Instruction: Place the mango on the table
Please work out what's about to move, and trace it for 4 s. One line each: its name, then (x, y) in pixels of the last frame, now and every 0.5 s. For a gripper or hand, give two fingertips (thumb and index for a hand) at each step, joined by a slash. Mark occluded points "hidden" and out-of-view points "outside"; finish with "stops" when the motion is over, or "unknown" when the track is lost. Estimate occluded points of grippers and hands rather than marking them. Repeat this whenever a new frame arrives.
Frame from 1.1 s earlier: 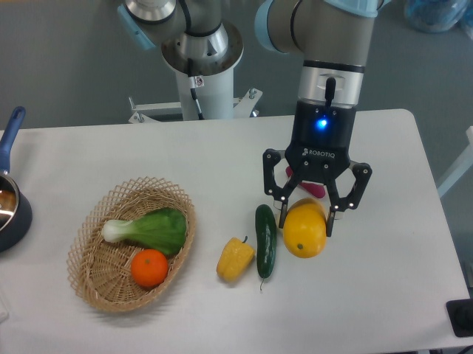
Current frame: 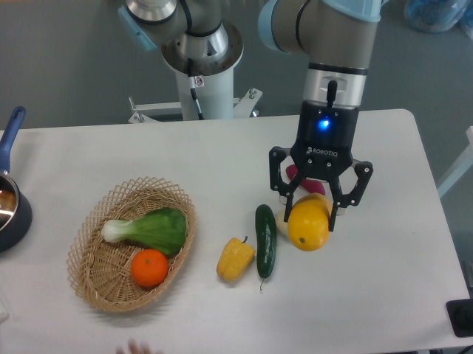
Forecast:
yellow mango: (308, 223) (314, 219) (325, 206) (334, 188) (338, 186) (340, 192) (342, 198) (345, 198) (346, 198)
wicker basket: (132, 244) (141, 234) (145, 230) stops
green bok choy: (149, 231) (160, 225) (165, 222) stops
orange fruit: (149, 268) (154, 260) (156, 257) stops
human hand: (120, 350)/(132, 341) (117, 307)/(131, 297) outside outside outside outside outside outside outside
gripper: (315, 227)/(301, 224) (315, 229)/(304, 225) (332, 211)/(324, 206) (340, 189)/(333, 184) (347, 187)/(339, 183) (347, 195)/(339, 191) (347, 201)/(338, 197) (357, 205)/(330, 192) (381, 201)/(343, 185)

